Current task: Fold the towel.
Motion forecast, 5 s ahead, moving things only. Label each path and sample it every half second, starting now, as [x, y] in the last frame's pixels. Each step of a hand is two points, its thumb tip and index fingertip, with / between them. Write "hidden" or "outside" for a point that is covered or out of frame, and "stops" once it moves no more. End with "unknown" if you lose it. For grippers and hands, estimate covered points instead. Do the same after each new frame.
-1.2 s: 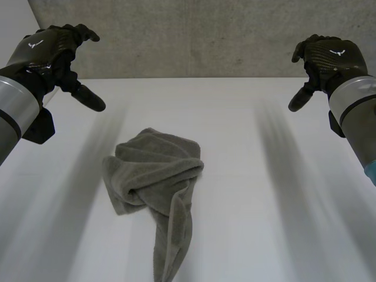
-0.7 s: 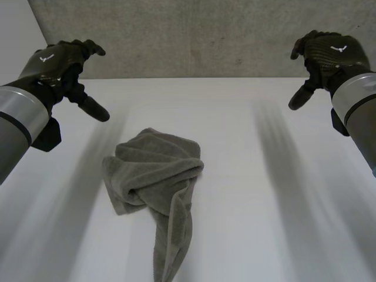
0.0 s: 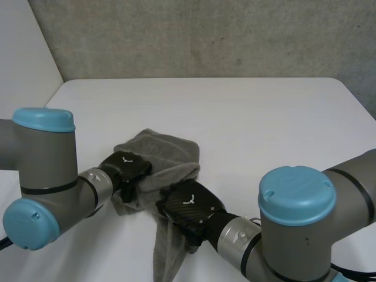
gray towel: [159, 185] [170, 177] [182, 169] [182, 169] [182, 169] [185, 164] [184, 99] [182, 21] [182, 142] [183, 147] [183, 152]
left robot hand: [127, 200]/[147, 175] [128, 191]/[144, 166] [130, 182]/[141, 157] [130, 183]/[150, 145] [145, 197]/[166, 159] [148, 168]/[161, 146] outside outside [114, 163]/[122, 146] [108, 175]/[120, 154] [103, 187]/[117, 162]
right robot hand: [191, 247]/[166, 216] [233, 200]/[200, 166] [276, 153]/[234, 117] [273, 167]/[262, 132] [280, 177]/[273, 154] [285, 153]/[280, 141] outside outside [260, 161]/[244, 148] [262, 172]/[247, 160] [264, 183]/[250, 171]

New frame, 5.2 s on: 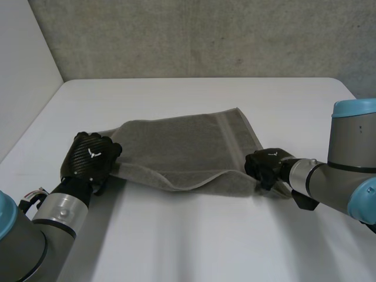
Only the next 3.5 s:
gray towel: [183, 154] [181, 157] [180, 160] [179, 160] [179, 160] [185, 131] [209, 170] [199, 162]
left robot hand: [100, 192]/[116, 166] [100, 201]/[115, 166] [99, 207]/[114, 166] [100, 199]/[116, 164] [93, 191]/[107, 172] [62, 127]/[72, 107] [79, 173]/[89, 155] [92, 159]/[96, 144]
right robot hand: [265, 187]/[251, 176] [276, 177]/[265, 166] [285, 170]/[276, 159] [283, 176]/[273, 162] [285, 177]/[274, 164] [333, 99]/[324, 84] [333, 152]/[314, 139] [287, 136]/[274, 127]

